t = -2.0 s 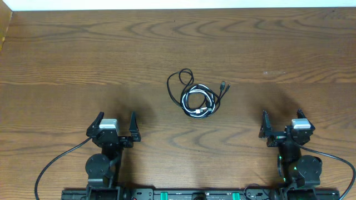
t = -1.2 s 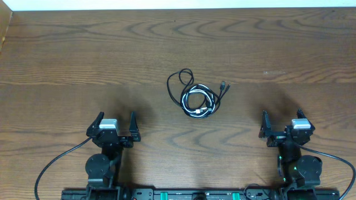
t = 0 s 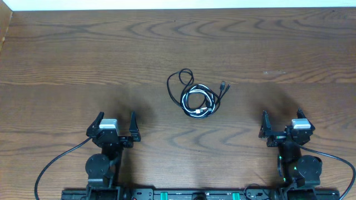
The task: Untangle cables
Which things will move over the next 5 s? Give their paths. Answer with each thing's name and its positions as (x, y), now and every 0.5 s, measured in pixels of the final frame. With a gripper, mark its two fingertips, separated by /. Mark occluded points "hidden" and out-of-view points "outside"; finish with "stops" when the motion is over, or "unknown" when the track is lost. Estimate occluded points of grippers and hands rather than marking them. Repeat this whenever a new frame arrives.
robot's left gripper: (105, 112)/(135, 113) (105, 112)/(135, 113) (105, 112)/(135, 113) (105, 112)/(135, 113) (105, 112)/(135, 113) (103, 112)/(133, 113) (104, 112)/(134, 113) (114, 112)/(142, 115) (124, 106)/(150, 107) (138, 109)/(160, 106) (141, 110)/(165, 103)

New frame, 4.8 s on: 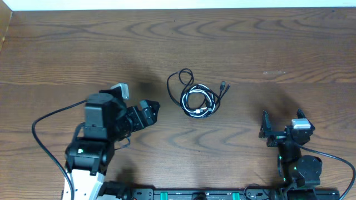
black cable: (197, 93) (197, 93) (197, 93) (197, 93) (197, 93) (198, 94) (188, 89) (190, 94) (192, 99) stops
white cable: (199, 102) (199, 102) (199, 102) (199, 102) (199, 102) (199, 103) (190, 98) (194, 102) (197, 107) stops
robot's left gripper: (137, 111)/(160, 105) (159, 99)/(179, 95) (172, 101)/(188, 98) (175, 103)/(187, 101) (176, 107)/(187, 104) (183, 105)/(184, 104) (184, 90)/(185, 90) (181, 101)/(185, 100) (174, 112)/(189, 106) (170, 115)/(192, 106) (170, 115)/(192, 106)
robot's right gripper: (264, 112)/(296, 111) (265, 112)/(296, 111) (265, 112)/(296, 111) (265, 112)/(296, 111) (265, 112)/(296, 111) (265, 112)/(296, 111) (265, 112)/(296, 111) (256, 113)/(273, 113) (246, 117)/(263, 118) (226, 110)/(238, 111) (217, 107)/(231, 109)

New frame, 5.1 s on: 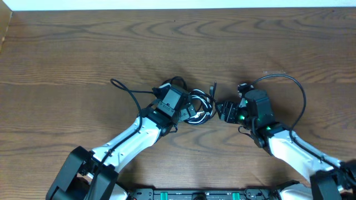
black cable: (192, 99) (192, 99) (187, 98) (192, 101) (197, 109) (197, 111) (204, 113) (211, 113) (205, 113) (192, 115) (180, 118)
white cable: (197, 107) (197, 107) (192, 107) (199, 101) (204, 106) (201, 108) (215, 117) (223, 119) (218, 117) (205, 114) (192, 110)
robot's left gripper: (170, 115)/(192, 106) (169, 115)/(192, 106) (169, 115)/(192, 106) (169, 116)/(192, 107) (170, 110)/(192, 100) (176, 99)/(182, 96) (157, 89)/(161, 86) (150, 100)/(166, 90) (140, 105)/(159, 91) (137, 111)/(156, 97) (167, 101)/(184, 97)
robot's right gripper: (216, 105)/(229, 107) (208, 105)/(218, 107) (204, 108)/(205, 109) (201, 101)/(201, 101) (198, 112)/(198, 112) (200, 110)/(200, 110) (232, 116)/(232, 116) (234, 102)/(245, 104) (205, 115)/(216, 116) (195, 110)/(195, 110) (185, 114)/(185, 114)

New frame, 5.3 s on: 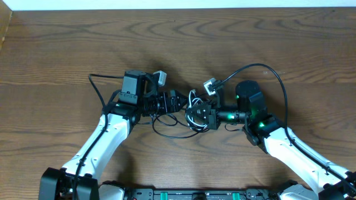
black cable: (182, 119) (193, 107) (197, 109) (197, 108) (195, 106) (197, 104) (202, 104) (202, 106) (198, 106) (194, 106) (187, 101)
white cable: (195, 111) (202, 94) (209, 98) (207, 98) (200, 94) (197, 95) (198, 99) (199, 100) (195, 98) (191, 97) (183, 92)
robot's left gripper: (172, 102)/(189, 100) (177, 105)/(192, 104) (181, 104)/(200, 103) (180, 102)/(199, 101) (186, 104)/(198, 104) (178, 103)/(179, 103) (178, 102)/(179, 102) (169, 97)/(176, 96) (136, 95)/(142, 91) (131, 103)/(137, 99) (133, 105)/(138, 102)
robot's right gripper: (188, 110)/(188, 110) (203, 86)/(203, 86) (202, 87)/(202, 87) (206, 86)/(206, 86) (200, 83)/(200, 83) (201, 81)/(201, 81) (236, 94)/(236, 94) (221, 84)/(237, 86) (186, 107)/(202, 96) (180, 117)/(192, 109) (175, 106)/(175, 106)

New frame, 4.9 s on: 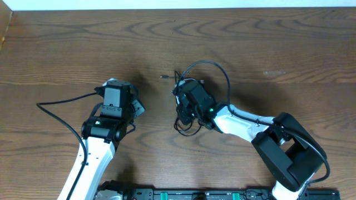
black cable: (190, 107) (179, 99) (175, 115) (175, 117) (175, 117) (178, 117) (180, 115) (181, 112) (193, 110) (196, 100) (209, 102)
white cable: (187, 96) (175, 94) (173, 109) (170, 111) (170, 111) (173, 111) (171, 105) (168, 97) (164, 102) (171, 99) (183, 98)
robot's left gripper: (131, 105)/(137, 101) (160, 100)/(162, 99) (169, 101)/(172, 100) (165, 119)/(172, 113) (159, 130)/(165, 119) (169, 124)/(170, 123) (169, 113)/(170, 112) (164, 95)/(164, 94) (151, 99)/(152, 98) (161, 90)/(161, 90) (180, 91)/(181, 91)
robot's right gripper: (178, 108)/(178, 108) (177, 82)/(177, 82) (181, 82)/(181, 82) (200, 97)/(220, 97) (209, 95)/(228, 95) (213, 96)/(223, 96) (186, 109)/(196, 110) (201, 116)/(201, 116) (254, 101)/(254, 101) (254, 91)/(264, 95) (215, 92)/(225, 93)

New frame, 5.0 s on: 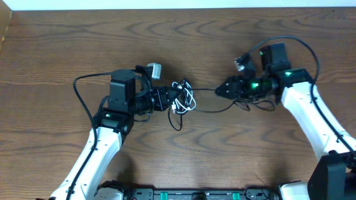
black cable: (209, 102) (207, 99) (206, 98) (201, 104) (194, 100) (193, 101) (192, 102) (192, 104) (191, 106) (187, 108) (182, 110)
white cable: (183, 98) (190, 90) (195, 93) (195, 90) (184, 91) (182, 91) (182, 92) (183, 92) (183, 93) (179, 97) (174, 101)
robot's left gripper: (180, 91)/(181, 91) (189, 84)/(189, 84) (193, 90)/(193, 91) (192, 84)/(194, 88) (168, 96)/(185, 90) (146, 101)/(164, 89) (146, 104)/(164, 92) (146, 104)/(164, 92) (164, 103)/(180, 96) (162, 101)/(173, 97) (153, 102)/(164, 96)
robot's right gripper: (215, 92)/(225, 93) (194, 93)/(208, 93) (214, 91)/(228, 92) (224, 89)/(244, 88) (212, 93)/(230, 91) (188, 95)/(199, 94) (186, 92)/(198, 92) (190, 95)/(190, 95) (186, 93)/(186, 93) (189, 97)/(189, 97) (220, 94)/(227, 92)

